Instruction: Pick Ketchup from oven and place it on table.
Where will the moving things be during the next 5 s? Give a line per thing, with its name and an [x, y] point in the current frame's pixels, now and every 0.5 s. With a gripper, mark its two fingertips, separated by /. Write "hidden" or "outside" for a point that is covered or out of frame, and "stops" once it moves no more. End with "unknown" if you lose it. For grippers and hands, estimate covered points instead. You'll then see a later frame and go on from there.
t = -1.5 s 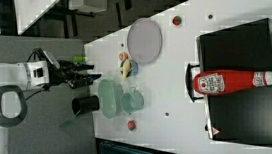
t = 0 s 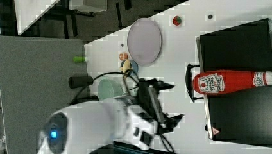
red ketchup bottle: [230, 81] [230, 81] [231, 82] [234, 87] [225, 87] [190, 78] [155, 71] [141, 69] [136, 70] [152, 78] [168, 87]
robot gripper: [175, 86]/[184, 115] [201, 75]/[208, 106] [222, 68]/[224, 99] [220, 73]/[220, 100] [209, 74]/[208, 98] [174, 66]/[177, 92] [144, 63]/[151, 85] [133, 64]/[140, 82] [128, 66]/[137, 81] [141, 72]/[149, 86] [153, 77]/[161, 91]

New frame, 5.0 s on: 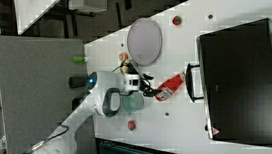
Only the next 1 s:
robot gripper: [154, 78]/[162, 91] [115, 68]/[124, 86] [79, 59]/[89, 82]

